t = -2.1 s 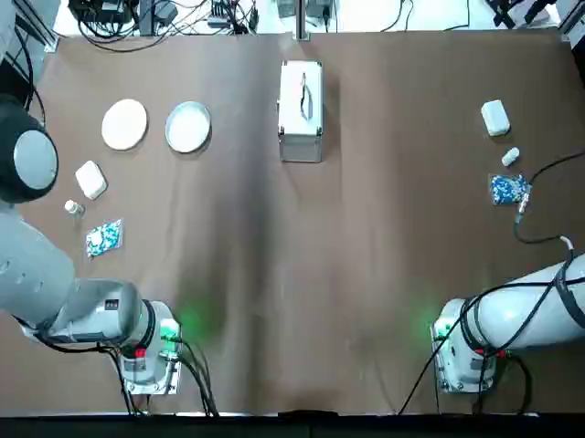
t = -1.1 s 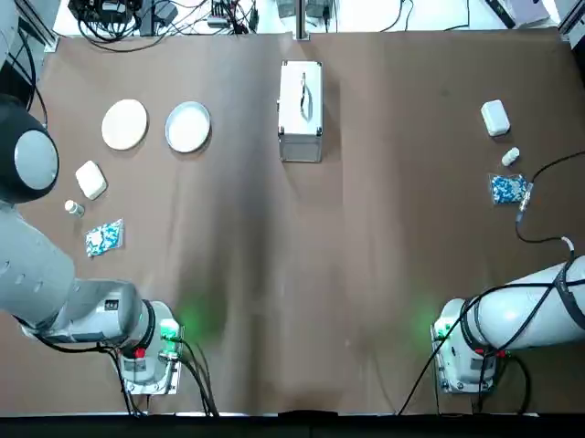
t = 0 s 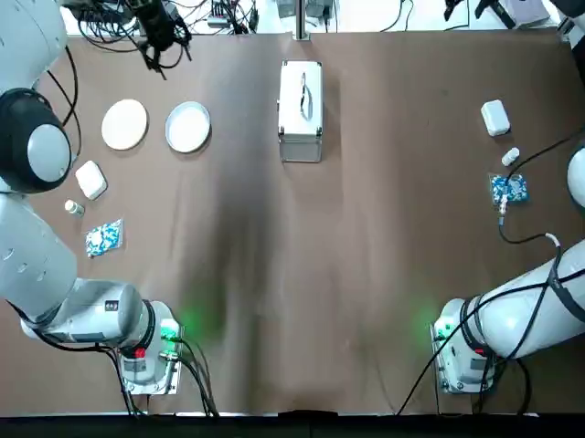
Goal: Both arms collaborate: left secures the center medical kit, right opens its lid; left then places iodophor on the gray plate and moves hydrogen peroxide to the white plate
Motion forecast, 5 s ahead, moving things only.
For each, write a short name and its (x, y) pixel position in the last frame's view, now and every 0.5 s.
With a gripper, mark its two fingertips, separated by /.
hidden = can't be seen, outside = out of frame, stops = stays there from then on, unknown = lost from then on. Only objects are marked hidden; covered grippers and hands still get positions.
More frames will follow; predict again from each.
left gripper: (165, 79)/(191, 60) (195, 91)/(212, 64) (226, 105)/(234, 77) (252, 115)/(254, 88) (266, 119)/(266, 96) (273, 123)/(274, 106) (275, 124)/(277, 115) (275, 124)/(278, 121) (275, 121)/(278, 119) stops
right gripper: (446, 20)/(477, 17) (428, 22)/(457, 20) (399, 42)/(426, 38) (366, 60)/(393, 57) (336, 61)/(363, 64) (313, 62)/(338, 70) (301, 71)/(321, 79) (301, 73)/(317, 81) (299, 76)/(314, 83) (297, 81)/(310, 87) (298, 88)/(306, 92)

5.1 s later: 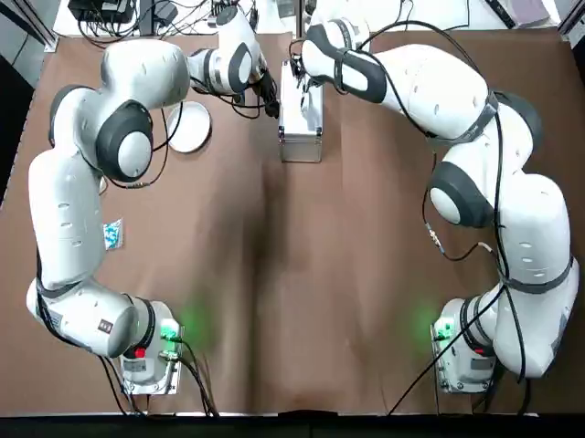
silver medical kit lid with handle: (301, 99) (301, 99) (301, 99) (301, 98) (304, 94) (312, 88) (320, 83) (331, 82) (333, 82) (336, 84) (340, 86)
left gripper: (275, 118)/(278, 116) (275, 118)/(278, 116) (275, 118)/(278, 116) (275, 118)/(278, 116) (276, 118)/(279, 116) (276, 118)/(279, 116) (276, 118)/(280, 116) (276, 118)/(280, 116) (276, 118)/(280, 116) (275, 109)/(279, 108) (274, 101)/(278, 99)
right gripper: (298, 89)/(305, 93) (298, 92)/(304, 95) (299, 93)/(303, 95) (301, 92)/(305, 94) (307, 89)/(311, 91) (318, 86)/(322, 88) (330, 83)/(334, 85) (341, 87)/(345, 89) (344, 89)/(347, 90) (346, 90)/(351, 93) (347, 92)/(356, 96)

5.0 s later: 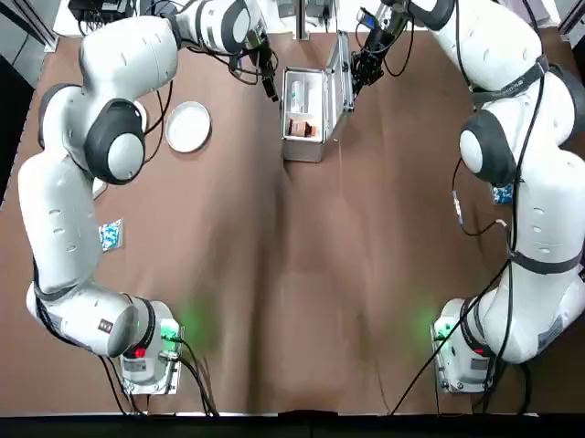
left gripper: (274, 101)/(278, 99) (289, 117)/(292, 115) (304, 132)/(307, 130) (306, 136)/(307, 128) (307, 140)/(308, 124) (308, 141)/(309, 124) (308, 143)/(309, 126) (307, 143)/(308, 126) (304, 141)/(305, 123) stops
right gripper: (347, 92)/(356, 96) (357, 93)/(371, 99) (367, 94)/(387, 102) (401, 57)/(423, 65) (434, 19)/(459, 24) outside outside (482, 4)/(512, 3) (491, 4)/(522, 3) (500, 4)/(531, 2) (500, 4)/(531, 2)

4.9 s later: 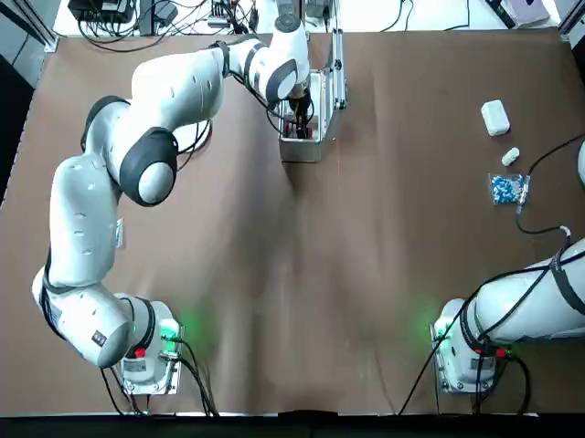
brown iodophor bottle with orange cap: (301, 131) (301, 132) (301, 132) (288, 108) (276, 83) (262, 60) (239, 48) (213, 46) (197, 49) (184, 55) (179, 69)
left gripper: (303, 139)/(303, 121) (304, 141)/(305, 125) (305, 141)/(306, 128) (294, 114)/(293, 102) (282, 88)/(281, 76) (269, 64)/(266, 53) (247, 52)/(243, 41) (219, 51)/(218, 39) (199, 53)/(204, 41) (184, 59)/(192, 46) (176, 72)/(186, 60)

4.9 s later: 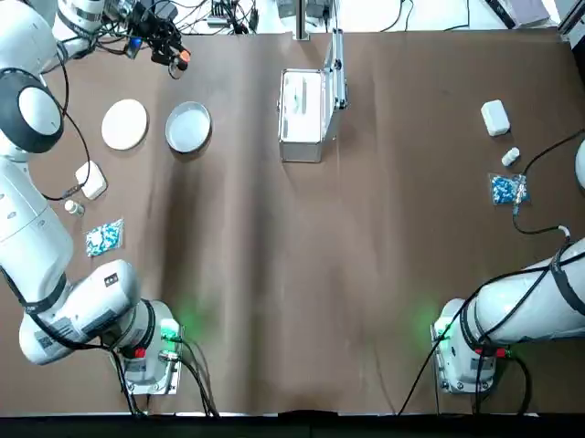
brown iodophor bottle with orange cap: (179, 64) (178, 84) (181, 98) (184, 111) (187, 121) stops
left gripper: (176, 67)/(187, 55) (175, 87)/(181, 74) (177, 101)/(181, 86) (180, 113)/(183, 97) (182, 125)/(186, 104) (175, 115)/(182, 88) (172, 101)/(184, 72) (202, 76)/(222, 52) (222, 71)/(247, 51) (237, 66)/(262, 48) (252, 81)/(277, 69)
right gripper: outside (484, 4)/(512, 0) (481, 3)/(509, 0) (478, 3)/(506, 0) (475, 3)/(504, 0) (473, 5)/(503, 0) (470, 6)/(501, 1) (470, 8)/(501, 2) (471, 8)/(503, 2) (474, 11)/(506, 5) (475, 12)/(508, 6)

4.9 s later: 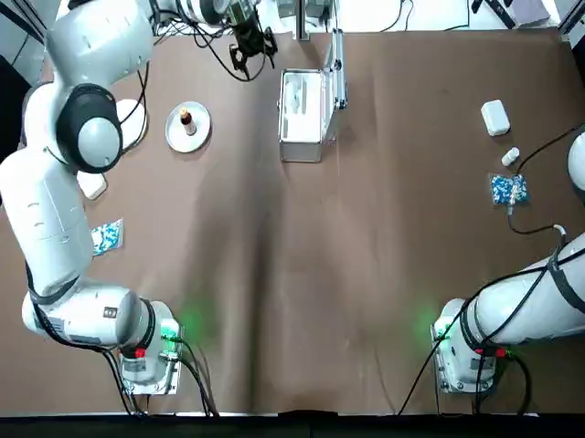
white hydrogen peroxide bottle: (292, 98) (292, 98) (292, 98) (292, 98) (292, 98) (292, 98) (292, 98) (292, 96) (292, 87) (292, 78) (292, 71)
left gripper: (250, 80)/(274, 68) (267, 89)/(291, 79) (273, 97)/(294, 91) (279, 104)/(297, 102) (282, 107)/(297, 105) (285, 111)/(298, 109) (284, 112)/(297, 110) (285, 109)/(296, 108) (286, 99)/(298, 98) (287, 89)/(299, 88) (287, 82)/(300, 80)

